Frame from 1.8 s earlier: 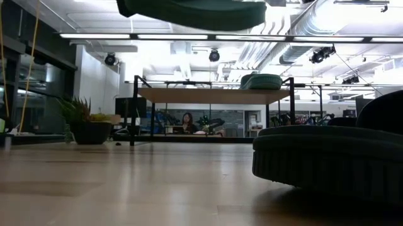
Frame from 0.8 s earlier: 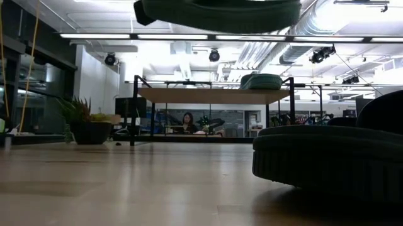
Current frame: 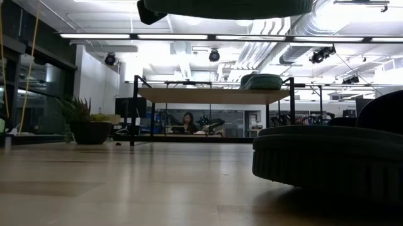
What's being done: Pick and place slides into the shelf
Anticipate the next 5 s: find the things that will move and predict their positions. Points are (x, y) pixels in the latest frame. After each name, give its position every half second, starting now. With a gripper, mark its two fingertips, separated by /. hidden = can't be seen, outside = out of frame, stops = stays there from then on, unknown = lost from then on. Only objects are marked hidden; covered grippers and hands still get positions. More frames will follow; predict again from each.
green slide sandal: (228, 3) (231, 3) (234, 3) (233, 9) (225, 21) (222, 37) (220, 57) (222, 74) (227, 80) stops
robot's left gripper: outside outside outside outside (159, 11)/(158, 5) (164, 12)/(163, 5) stops
robot's right gripper: outside outside outside outside (220, 20)/(220, 20) (225, 37)/(225, 37) (226, 56)/(226, 56) (227, 74)/(227, 74) (231, 76)/(231, 76) (233, 77)/(233, 77) (233, 78)/(234, 78)

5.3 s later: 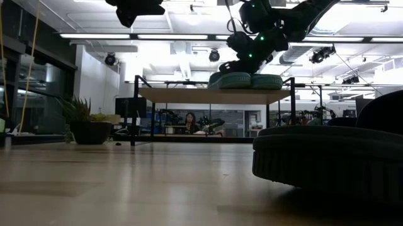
robot's left gripper: (164, 12)/(163, 5) (163, 12)/(162, 5) (163, 12)/(162, 5) (162, 14)/(161, 7) (162, 15)/(161, 8) (162, 15)/(161, 8) (162, 16)/(161, 9) (163, 15)/(162, 8) (166, 7)/outside (168, 3)/outside (168, 3)/outside
robot's right gripper: (232, 79)/(236, 77) (230, 72)/(236, 70) (227, 68)/(233, 66) (219, 56)/(225, 54) (212, 51)/(217, 48) (208, 36)/(213, 33) (224, 48)/(225, 45) (229, 41)/(230, 36) (280, 41)/(278, 40) (310, 56)/(307, 55) (331, 77)/(327, 74)

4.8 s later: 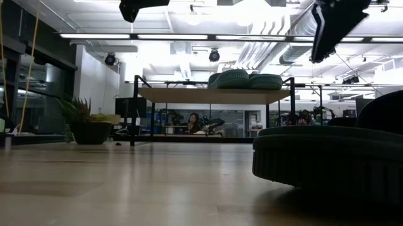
black slide sandal: (373, 139) (373, 139) (373, 139) (373, 139) (374, 139) (375, 139) (375, 138) (373, 134) (355, 112) (336, 89) (323, 78)
robot's right gripper: (317, 61)/(315, 60) (345, 94)/(338, 90) (357, 111)/(349, 105) (338, 112)/(331, 105) (352, 125)/(345, 117) (357, 130)/(351, 121) (357, 127)/(357, 126) (356, 126)/(356, 126) (336, 107)/(336, 107) (307, 94)/(307, 94) (290, 91)/(290, 91)

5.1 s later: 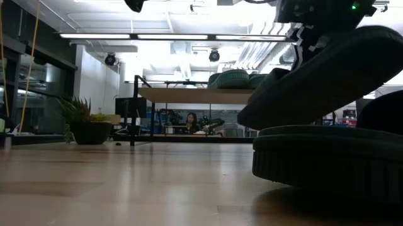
black slide sandal: (321, 76) (301, 50) (249, 8) hidden hidden hidden hidden hidden hidden hidden hidden
robot's right gripper: (286, 91)/(286, 90) (260, 70)/(260, 70) outside outside outside outside outside outside outside outside outside

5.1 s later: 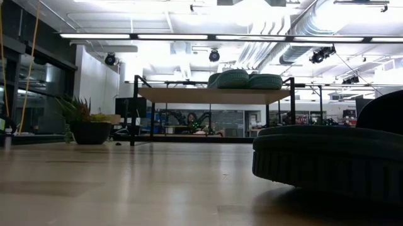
black slide sandal: hidden hidden hidden hidden (241, 1) (239, 6) (225, 13) (208, 10) (185, 4) (172, 8) (164, 26)
robot's left gripper: outside outside outside outside outside outside outside outside outside outside (153, 21)/(155, 23)
robot's right gripper: outside outside outside outside outside outside outside outside outside outside outside/(270, 0)

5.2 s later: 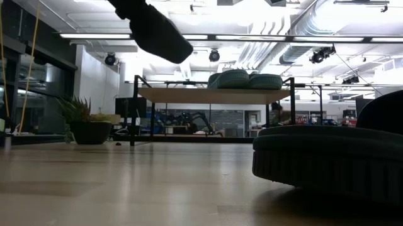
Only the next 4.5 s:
black slide sandal: (161, 34) (163, 48) (164, 60) (161, 62) (160, 66) (161, 68) (162, 70) (162, 70) (161, 70) (161, 74)
robot's left gripper: (155, 29)/(156, 31) (158, 43)/(159, 45) (160, 54)/(162, 56) (157, 59)/(158, 61) (156, 63)/(156, 65) (156, 66)/(157, 68) (157, 70)/(158, 72) (156, 68)/(157, 70) (157, 69)/(158, 71) (156, 68)/(160, 79)

